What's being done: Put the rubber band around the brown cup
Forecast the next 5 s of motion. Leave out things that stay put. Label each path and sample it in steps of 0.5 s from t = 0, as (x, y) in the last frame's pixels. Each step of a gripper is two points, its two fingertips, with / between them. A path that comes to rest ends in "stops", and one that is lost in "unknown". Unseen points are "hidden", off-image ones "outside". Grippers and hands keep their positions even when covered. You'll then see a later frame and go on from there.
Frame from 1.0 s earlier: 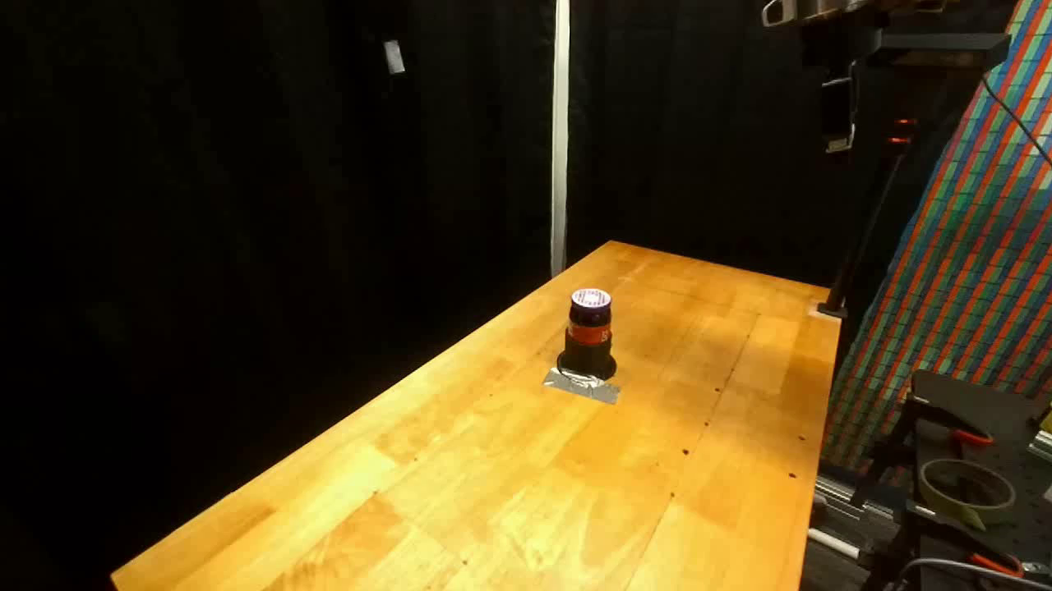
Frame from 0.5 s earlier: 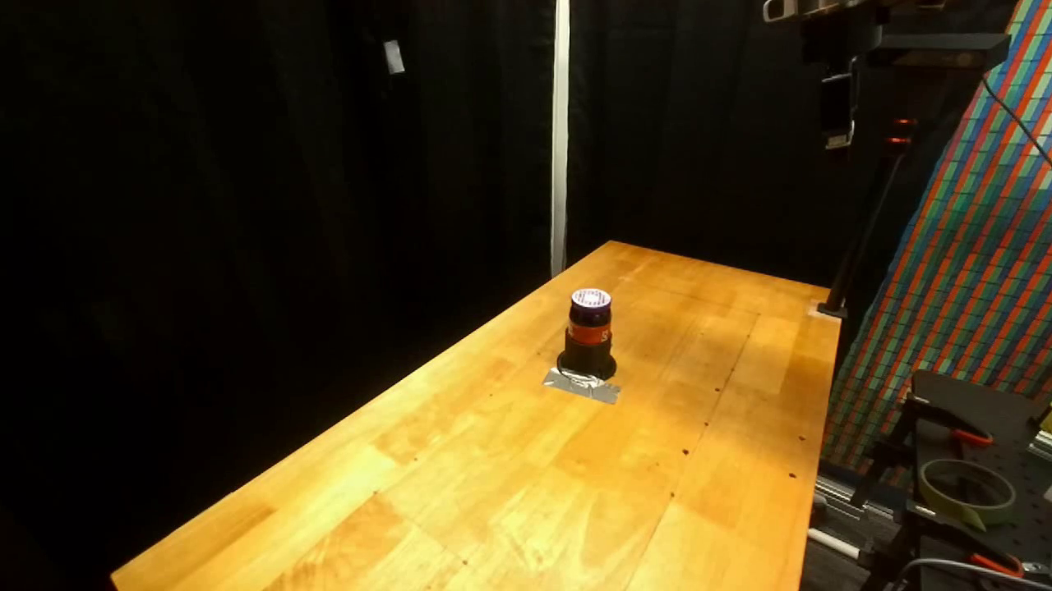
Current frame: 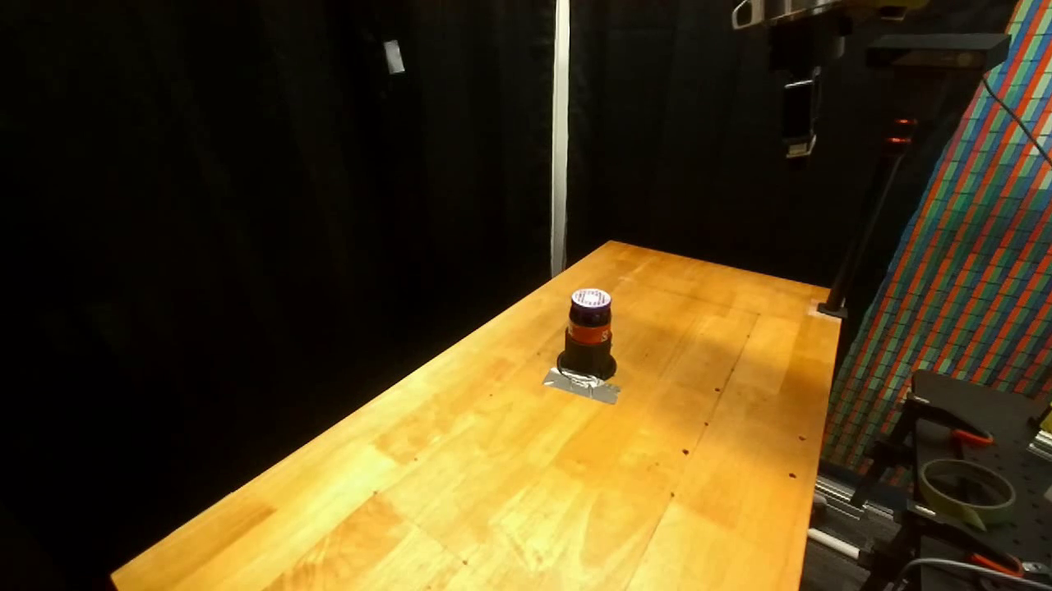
thin rubber band: (802, 151) (710, 191) (617, 231) (591, 260) (575, 287) (582, 304) (597, 308) (605, 312) stops
gripper: (806, 152)/(800, 171) (704, 187)/(691, 208) (624, 227)/(604, 250) (589, 256)/(568, 279) (586, 282)/(565, 305) (590, 298)/(571, 321) (613, 301)/(601, 323) (631, 310)/(625, 330) (630, 323)/(624, 342) (640, 329)/(637, 337) (646, 328)/(645, 329)

